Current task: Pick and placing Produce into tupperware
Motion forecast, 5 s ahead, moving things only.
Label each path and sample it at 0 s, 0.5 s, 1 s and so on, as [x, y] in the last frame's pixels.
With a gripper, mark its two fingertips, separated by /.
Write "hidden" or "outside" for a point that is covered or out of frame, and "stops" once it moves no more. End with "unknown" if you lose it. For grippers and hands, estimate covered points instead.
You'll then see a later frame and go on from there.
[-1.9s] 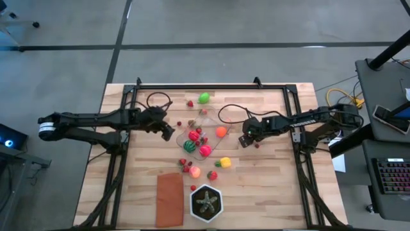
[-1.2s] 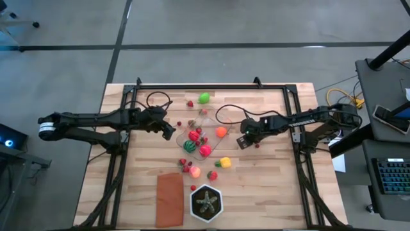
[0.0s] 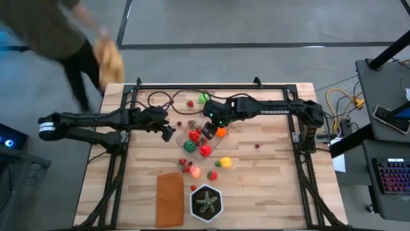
robot's left gripper: [170, 122]/[176, 128] [170, 121]/[175, 128] [169, 118]/[174, 126] [172, 116]/[175, 125] [179, 117]/[181, 127] [180, 121]/[182, 128] [182, 121]/[183, 125] [179, 122]/[180, 125] [182, 107]/[182, 110] [201, 118]/[201, 121] [203, 108]/[204, 114]
robot's right gripper: [207, 128]/[213, 122] [227, 117]/[237, 109] [248, 135]/[257, 129] [250, 139]/[260, 136] [255, 129]/[265, 125] [258, 120]/[268, 116] [257, 120]/[267, 116] [256, 119]/[267, 115] [255, 118]/[266, 114] [252, 119]/[261, 114] [252, 123]/[261, 117]

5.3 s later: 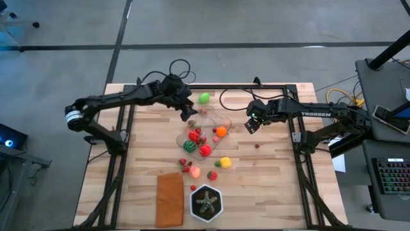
robot's left gripper: [193, 103]/[197, 110] [177, 116]/[183, 122] [168, 140]/[173, 148] [173, 154]/[176, 161] [183, 180]/[182, 190] [161, 148]/[159, 155] [160, 142]/[157, 149] [162, 136]/[162, 146] [171, 121]/[177, 127] [173, 90]/[178, 96] [178, 95]/[183, 100]
robot's right gripper: [252, 122]/[261, 116] [252, 124]/[260, 118] [243, 136]/[251, 131] [238, 143]/[246, 137] [240, 167]/[244, 157] [240, 169]/[245, 160] [241, 169]/[245, 159] [243, 168]/[246, 156] [246, 134]/[254, 126] [248, 109]/[258, 105] [258, 120]/[268, 118]

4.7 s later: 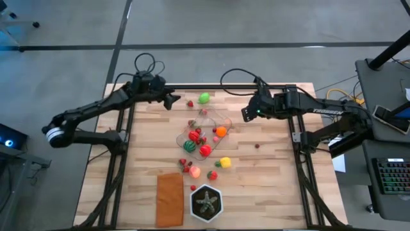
robot's left gripper: [174, 90]/[180, 96] [178, 95]/[184, 100] [177, 92]/[182, 97] [181, 93]/[184, 100] [185, 93]/[186, 99] [189, 97]/[188, 103] [191, 100]/[190, 106] [191, 100]/[191, 106] [191, 101]/[190, 107] [190, 101]/[190, 105] [196, 99]/[196, 104]
robot's right gripper: [248, 109]/[258, 105] [261, 131]/[270, 126] [257, 139]/[264, 133] stops

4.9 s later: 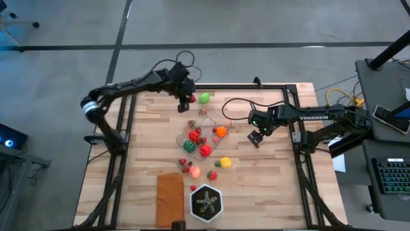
red strawberry: [192, 98] [202, 121] [211, 131] stops
robot's left gripper: [193, 96]/[193, 101] [202, 117]/[201, 122] [201, 115]/[201, 125] [195, 107]/[195, 118] [194, 108]/[194, 119] [193, 108]/[194, 119] [193, 108]/[194, 119] [193, 108]/[194, 119] [193, 108]/[194, 119] [189, 105]/[191, 116] [179, 110]/[181, 121]
robot's right gripper: [255, 138]/[262, 132] [254, 139]/[261, 133] [253, 145]/[260, 140] [259, 149]/[265, 142] [257, 150]/[263, 143] [253, 149]/[261, 144] [256, 149]/[260, 145] [256, 148]/[259, 145] [246, 143]/[248, 142] [226, 118]/[228, 117] [209, 124]/[212, 121]

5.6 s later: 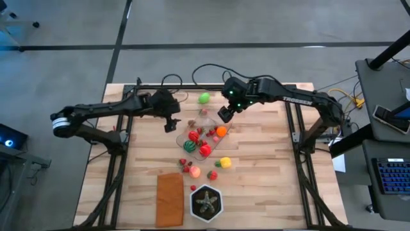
red strawberry: [192, 123] [192, 123] [192, 123] [192, 123] [191, 122] [187, 119] [192, 120] [196, 128] [201, 137] [203, 142] [203, 142]
robot's left gripper: [179, 107]/[181, 118] [186, 114]/[185, 124] [192, 117]/[189, 127] [194, 119]/[191, 128] [193, 121]/[192, 125] [185, 113]/[184, 118] [194, 119]/[193, 124] [196, 123]/[194, 133] [189, 119]/[188, 131] [186, 120]/[185, 131] [183, 120]/[182, 132]
robot's right gripper: [221, 115]/[228, 109] [230, 113]/[237, 107] [231, 113]/[238, 107] [231, 113]/[238, 107] [231, 113]/[238, 107] [232, 112]/[238, 106] [232, 113]/[238, 106] [233, 114]/[240, 108] [240, 134]/[243, 125] [244, 156]/[247, 148] [234, 165]/[237, 151]

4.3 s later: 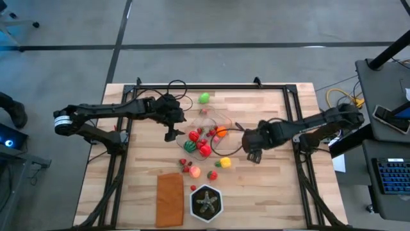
dark red grape: [208, 135] [208, 135] [208, 135] [208, 135] [208, 135] [208, 135] [208, 135] [208, 135] hidden [208, 126] [208, 126]
yellow bell pepper: [224, 162] [224, 162] [224, 162] [224, 162] [223, 161] [223, 159] [228, 150] [230, 126] [211, 133] [213, 141] [213, 141]
robot's left gripper: [186, 120]/[185, 132] [183, 121]/[182, 132] [183, 120]/[182, 132] [181, 121]/[181, 132] [181, 122]/[180, 133] [181, 122]/[180, 133] [181, 121]/[180, 133] [180, 121]/[180, 132] [175, 125]/[176, 135] [176, 115]/[178, 126] [181, 102]/[185, 107]
robot's right gripper: [251, 147]/[254, 138] [237, 162]/[240, 150] [229, 170]/[231, 155] [225, 171]/[227, 156] [224, 166]/[226, 154] [223, 163]/[225, 155] [227, 155]/[231, 147] [228, 130]/[233, 124] [211, 134]/[215, 125] [217, 121]/[226, 111] [230, 117]/[241, 109]

